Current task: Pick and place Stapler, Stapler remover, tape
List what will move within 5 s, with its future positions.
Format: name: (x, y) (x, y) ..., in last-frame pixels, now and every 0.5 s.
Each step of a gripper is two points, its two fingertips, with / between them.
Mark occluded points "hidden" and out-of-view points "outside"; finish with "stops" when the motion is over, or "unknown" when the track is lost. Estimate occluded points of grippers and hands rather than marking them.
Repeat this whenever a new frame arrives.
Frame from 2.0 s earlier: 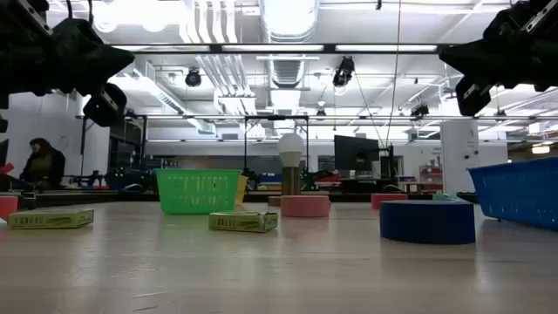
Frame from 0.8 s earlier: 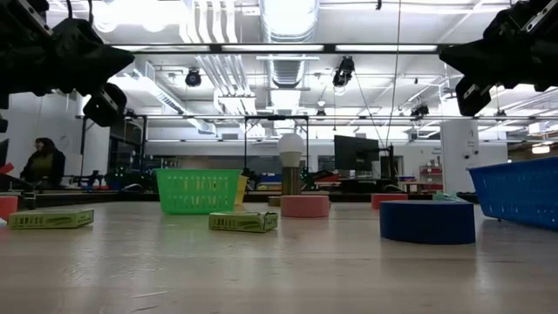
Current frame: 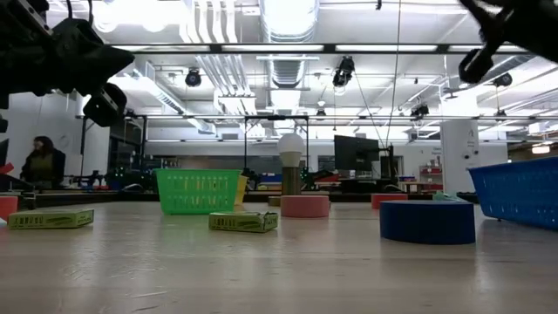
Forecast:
red tape roll: (390, 201) (390, 201) (390, 201) (390, 201) (390, 201) (390, 201) (390, 201) (396, 195) (420, 151) (505, 120) (540, 151)
robot's right gripper: outside (423, 53)/(423, 54) (382, 85)/(408, 113) (365, 152)/(390, 161) (368, 174)/(391, 178) (371, 195)/(394, 200) (381, 206)/(401, 207) (386, 205)/(400, 206) (413, 153)/(424, 160) (505, 111)/(519, 127) (554, 161)/outside

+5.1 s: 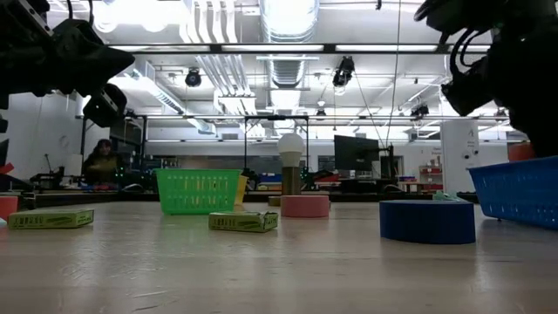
blue tape roll: (427, 222) (427, 222) (427, 222) (427, 222) (427, 222) (426, 222) (427, 214) (444, 159) (490, 116) (533, 126) hidden
robot's right gripper: (552, 169)/outside (555, 187)/outside (519, 137)/(523, 157) (410, 100)/(424, 133) (378, 172)/(410, 187) (402, 213)/(435, 219) (406, 226)/(431, 226) (427, 147)/(449, 160) (484, 116)/(505, 121) (544, 159)/outside (555, 184)/outside

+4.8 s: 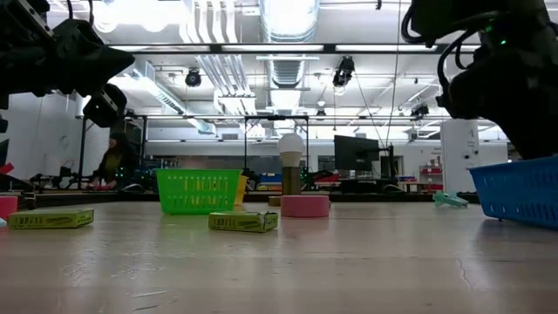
pink tape roll: (305, 206) (305, 206) (305, 206) (305, 206) (305, 206) (305, 206) (305, 206) (305, 206) (305, 206) (308, 205) (317, 181)
blue plastic basket: (528, 192) (527, 192) (524, 192) (522, 192) (521, 192) stops
robot's right gripper: (548, 176)/outside (548, 188)/outside (535, 182)/outside (536, 179)/outside (522, 176)/(554, 178) (505, 156)/(541, 159) (409, 92)/(450, 112) (326, 140)/(362, 149) (306, 193)/(341, 198) (310, 202)/(332, 205) (316, 194)/(318, 195)

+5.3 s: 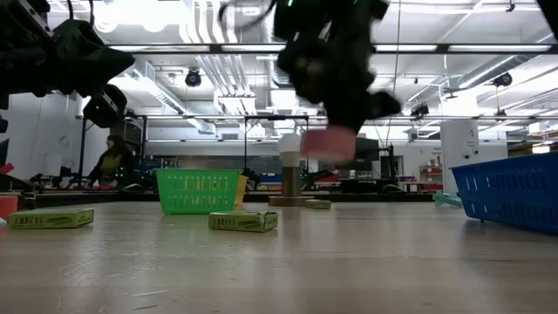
pink tape roll: (328, 145) (447, 80) (555, 124) (549, 141) (542, 159) hidden hidden hidden hidden hidden hidden
robot's right gripper: (340, 147)/(342, 148) (463, 81)/(465, 82) outside outside outside (518, 121)/(534, 121) (427, 77)/(449, 90) (355, 58)/(378, 77) (392, 101)/(414, 103) (438, 140)/(456, 137) (441, 164)/(457, 162)

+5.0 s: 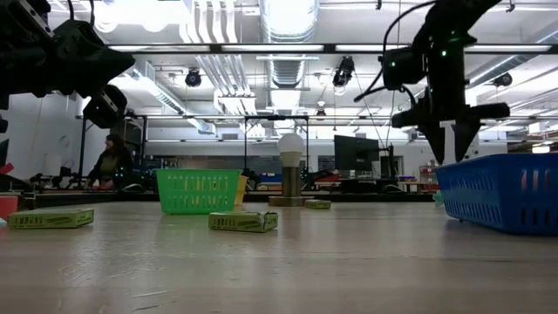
small teal stapler: (450, 200) (450, 200) (450, 200) (450, 200) (450, 200) (447, 199) (422, 185) (370, 145) (304, 109) (235, 84) (202, 28)
robot's left gripper: (130, 74)/(128, 71) (130, 74)/(128, 71) (130, 74)/(128, 72) (130, 74)/(128, 72) (130, 74)/(128, 72) (130, 74)/(128, 72) (130, 74)/(128, 72) (130, 74)/(128, 72) (130, 75)/(128, 72) (130, 75)/(128, 73) (131, 36)/(130, 33)
robot's right gripper: (441, 164)/(457, 162) (449, 183)/(462, 182) (447, 189)/(457, 189) (458, 197)/(465, 197) (451, 194)/(459, 194) (451, 196)/(453, 195) (428, 179)/(428, 179) (378, 144)/(378, 144) (318, 115)/(318, 115) (248, 85)/(248, 85) (218, 33)/(218, 33)

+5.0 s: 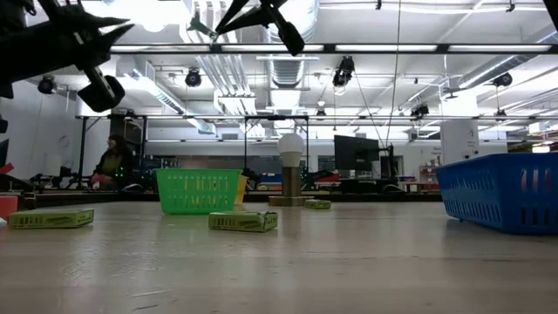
small teal stapler: (202, 28) (191, 10) (188, 11) (186, 12) (188, 18) (190, 24) (184, 90) (180, 129) hidden hidden hidden
robot's left gripper: (131, 36)/(130, 33) (150, 49)/(144, 27) (172, 36)/(166, 11) (174, 28)/(169, 8) (172, 18)/(171, 15) (170, 15)/(170, 15) (168, 85)/(169, 85) (178, 134)/(179, 133) (188, 152)/(191, 147) (144, 49)/(136, 26) (80, 102)/(71, 74)
robot's right gripper: (218, 33)/(218, 33) (208, 18)/(208, 18) (199, 13)/(199, 13) (202, 19)/(202, 19) (201, 26)/(201, 26) (208, 29)/(210, 32) (255, 66)/(273, 80) (258, 69)/(276, 81) (257, 67)/(274, 80) (258, 68)/(274, 79) (270, 77)/(285, 86)

